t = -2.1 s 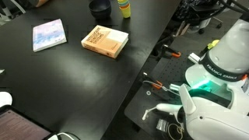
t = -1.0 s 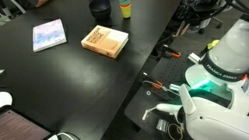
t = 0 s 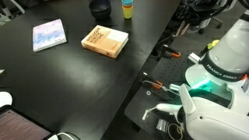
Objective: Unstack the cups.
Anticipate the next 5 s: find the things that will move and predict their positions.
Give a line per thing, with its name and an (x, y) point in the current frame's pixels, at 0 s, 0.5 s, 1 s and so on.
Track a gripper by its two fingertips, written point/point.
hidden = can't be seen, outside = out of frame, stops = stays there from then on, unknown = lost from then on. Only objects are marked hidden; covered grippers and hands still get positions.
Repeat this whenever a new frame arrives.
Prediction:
black robot gripper: outside outside outside (153, 2)/(154, 3) (149, 5)/(151, 6) outside outside outside outside outside (130, 2)/(135, 2)

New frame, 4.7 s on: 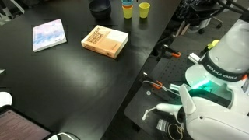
blue plastic cup: (128, 5) (128, 5) (127, 4) (127, 3) (126, 1) hidden hidden (118, 10) (119, 18) stops
black robot gripper: (127, 2)/(137, 2) (131, 2)/(134, 2) outside outside outside outside outside (121, 6)/(123, 6) (122, 14)/(125, 14) (121, 15)/(126, 14) outside

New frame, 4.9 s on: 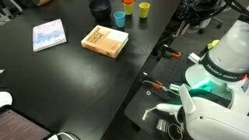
orange plastic cup: (128, 5) (128, 5) (128, 5) (128, 5) (128, 5) (128, 4) (127, 4) (127, 2) (126, 0) hidden (128, 6)

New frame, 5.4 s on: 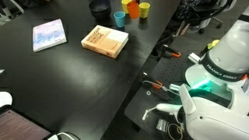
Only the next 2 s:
orange plastic cup: (133, 9) (136, 18) (135, 21) (138, 23) (138, 23)
black robot gripper: (137, 4)/(139, 4) (140, 12)/(142, 13) (139, 16)/(142, 16) (134, 17)/(144, 16) (130, 8)/(145, 5)

